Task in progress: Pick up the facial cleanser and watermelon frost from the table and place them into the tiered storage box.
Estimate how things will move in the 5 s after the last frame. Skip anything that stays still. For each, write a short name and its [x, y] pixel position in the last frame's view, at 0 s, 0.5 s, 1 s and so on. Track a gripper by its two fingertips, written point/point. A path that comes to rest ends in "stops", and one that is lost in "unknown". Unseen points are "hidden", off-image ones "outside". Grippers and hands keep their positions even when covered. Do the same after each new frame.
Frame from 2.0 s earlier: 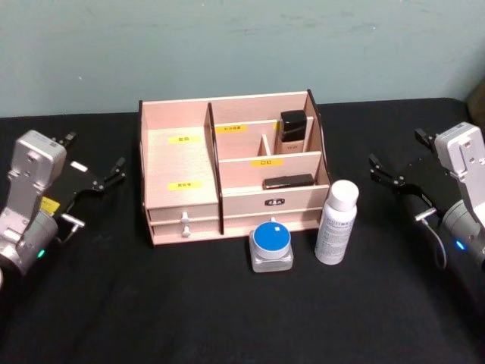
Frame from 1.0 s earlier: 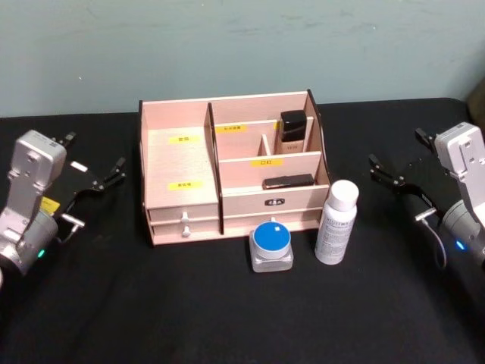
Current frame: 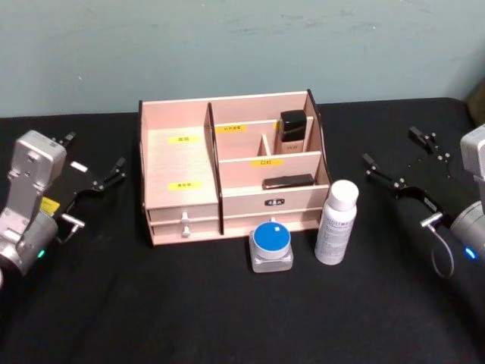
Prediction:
white bottle: [336, 223] [336, 223] [336, 223] [336, 223] [336, 223] [336, 223] [336, 223] [336, 223] [337, 222] [338, 218] [336, 211]
robot's right gripper: [367, 159]/[411, 133] [363, 161]/[409, 129] [337, 184]/[381, 151] [336, 219]/[378, 191] [336, 236]/[375, 211] [333, 238]/[370, 214] [320, 227]/[356, 202] [314, 221]/[348, 197] [313, 220]/[346, 196] [319, 215]/[340, 200] [319, 215]/[340, 200]

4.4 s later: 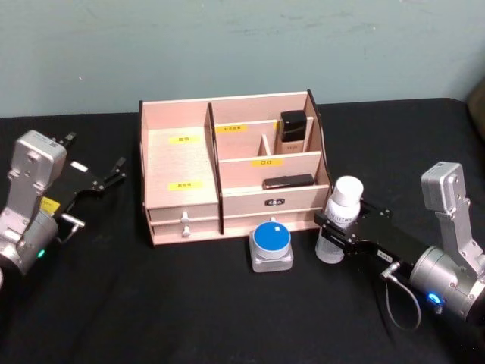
white bottle: [339, 220] [336, 212] [334, 205] [323, 188] [299, 158] [276, 127] [260, 111] [254, 108] [249, 109] [246, 114] [244, 119]
robot's right gripper: [319, 215]/[341, 200] [319, 215]/[340, 200] [318, 211]/[338, 196] [306, 180]/[326, 162] [280, 148]/[299, 128] [252, 122]/[269, 102] [238, 110]/[255, 91] [234, 109]/[250, 90] [229, 109]/[245, 90] [227, 112]/[243, 93] [225, 120]/[240, 101]

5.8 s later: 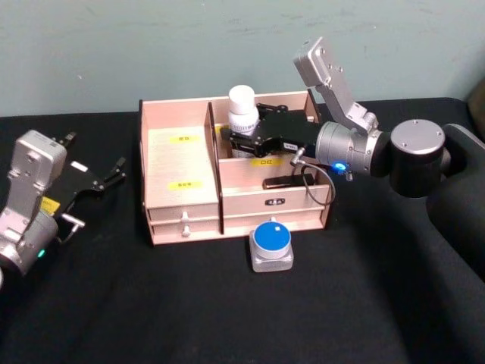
white bottle: [243, 129] [242, 131] [242, 131] [241, 134] [238, 135] [234, 136] [236, 133] stops
robot's right gripper: [225, 132]/[240, 113] [224, 135]/[239, 117] [224, 136]/[240, 117] [217, 137]/[242, 106] [213, 130]/[239, 97] [209, 131]/[236, 96] [221, 134]/[249, 98] [230, 148]/[260, 108] [249, 197]/[280, 159] [264, 247]/[296, 213] [268, 259]/[300, 226]

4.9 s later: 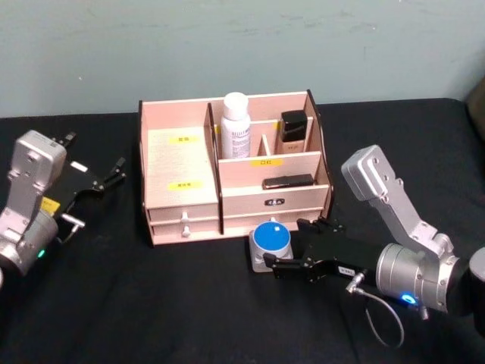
clear jar with blue lid: [271, 247] [271, 247] [271, 247] [271, 247] [271, 247] [271, 247] [271, 247] [270, 247] [265, 244] [260, 242] [241, 222]
robot's right gripper: [269, 259]/[301, 225] [265, 257]/[295, 224] [262, 251]/[292, 219] [257, 251]/[286, 219] [255, 254]/[285, 222] [256, 254]/[285, 222] [257, 255]/[286, 224] [258, 252]/[283, 225] [260, 250]/[281, 227] [257, 250]/[278, 226] [231, 224]/[251, 198]

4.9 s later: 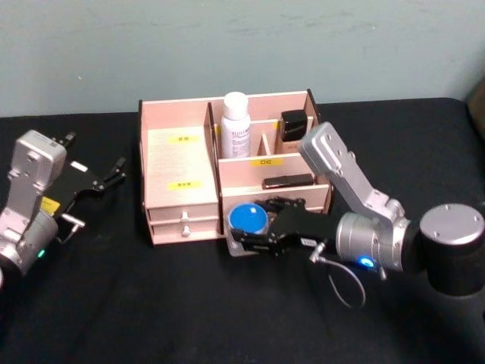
clear jar with blue lid: [248, 230] [214, 192] [194, 180] [190, 166] [183, 160] [180, 160] [180, 162] stops
robot's right gripper: [238, 232]/[258, 206] [200, 192]/[220, 164] [181, 182]/[200, 154] [178, 166]/[197, 139] [170, 160]/[189, 133] [169, 159]/[188, 134] [169, 162]/[188, 137] [169, 163]/[189, 138] [166, 167]/[193, 133] [164, 157]/[192, 119] [196, 140]/[230, 98]

